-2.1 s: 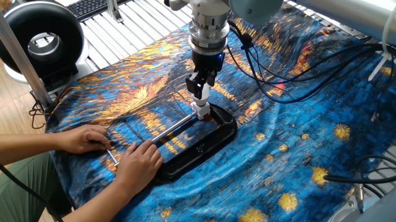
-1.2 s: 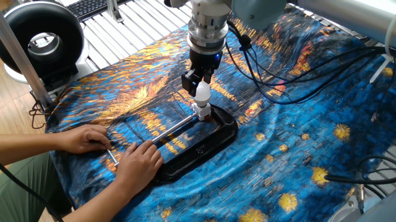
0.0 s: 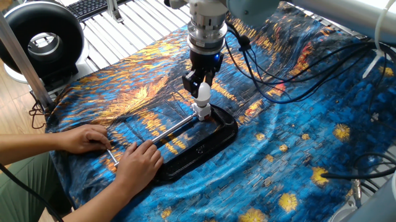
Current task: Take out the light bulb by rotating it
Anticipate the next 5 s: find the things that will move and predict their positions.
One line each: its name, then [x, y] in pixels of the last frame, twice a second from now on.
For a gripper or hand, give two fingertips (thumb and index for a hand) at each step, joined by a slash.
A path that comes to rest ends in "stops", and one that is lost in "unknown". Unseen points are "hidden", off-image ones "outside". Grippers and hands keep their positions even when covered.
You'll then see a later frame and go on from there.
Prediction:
white light bulb: [202, 94] [202, 94] [202, 94] [201, 94] [200, 93] [200, 93] [201, 93] [196, 89] stops
white bulb socket: [202, 111] [202, 111] [202, 111] [201, 110] [200, 109] [200, 109] [201, 109] [196, 105] stops
hand on the right: [135, 143]/[151, 141] [135, 143]/[151, 141] [135, 143]/[151, 141] [135, 143]/[151, 141] [135, 143]/[151, 141] [136, 142]/[151, 141] [136, 142]/[152, 141] [134, 142]/[150, 139] [134, 142]/[149, 139] [134, 142]/[149, 140] [142, 137]/[159, 134]
gripper: [195, 96]/[207, 86] [194, 97]/[206, 88] [196, 96]/[204, 90] [198, 92]/[199, 92] [197, 89]/[197, 89] [200, 89]/[200, 88] [201, 88]/[201, 88] [196, 86]/[196, 86] [199, 92]/[191, 71] [206, 93]/[200, 73] [203, 99]/[208, 83]

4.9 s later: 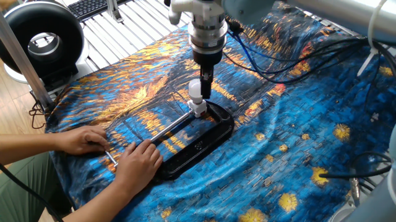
hand on the right: [134, 142]/[150, 141] [174, 116]/[195, 107] [179, 117]/[199, 107] [154, 130]/[170, 127] [137, 142]/[153, 138] [137, 142]/[151, 138] [137, 142]/[148, 138] stops
gripper: [206, 98]/[208, 79] [198, 99]/[207, 85] [194, 99]/[204, 87] [193, 98]/[204, 87] [195, 97]/[203, 89] [197, 93]/[200, 89] [199, 89]/[201, 88] [201, 86]/[202, 85] [200, 86]/[200, 84] [201, 85]/[200, 83] [199, 93]/[196, 77]

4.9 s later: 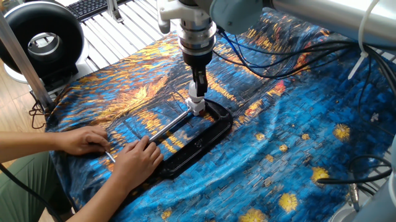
gripper: [200, 92]/[197, 77] [200, 94]/[195, 76] [200, 96]/[200, 79] [197, 99]/[203, 83] [194, 97]/[204, 83] [193, 96]/[203, 83] [193, 96]/[204, 84] [193, 95]/[204, 85] [195, 94]/[201, 88] [196, 92]/[199, 88] [197, 89]/[199, 85]

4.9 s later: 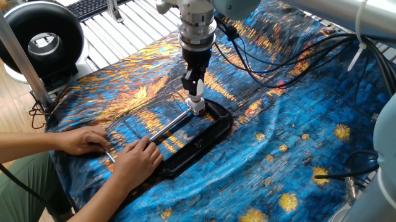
gripper: [197, 90]/[199, 86] [200, 86]/[200, 82] [197, 84]/[196, 81] [198, 86]/[195, 76] [202, 88]/[194, 70] [208, 89]/[200, 68] [206, 97]/[209, 79] [197, 100]/[207, 86] [194, 98]/[206, 87] stops

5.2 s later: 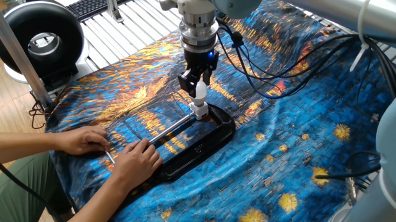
gripper: [195, 95]/[207, 84] [195, 96]/[206, 86] [197, 95]/[205, 89] [199, 93]/[204, 88] [198, 92]/[201, 86] [198, 90]/[200, 84] [200, 89]/[200, 83] [200, 88]/[199, 81] [199, 87]/[197, 81] [197, 86]/[195, 80] [196, 88]/[192, 79]

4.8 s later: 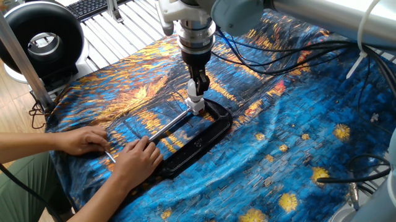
gripper: [196, 87]/[193, 79] [197, 89]/[191, 77] [198, 91]/[189, 73] [203, 93]/[195, 74] [202, 98]/[203, 80] [195, 98]/[204, 84] [192, 97]/[202, 84] [192, 96]/[201, 86] [193, 95]/[200, 89] [196, 93]/[200, 89] [196, 92]/[198, 89]

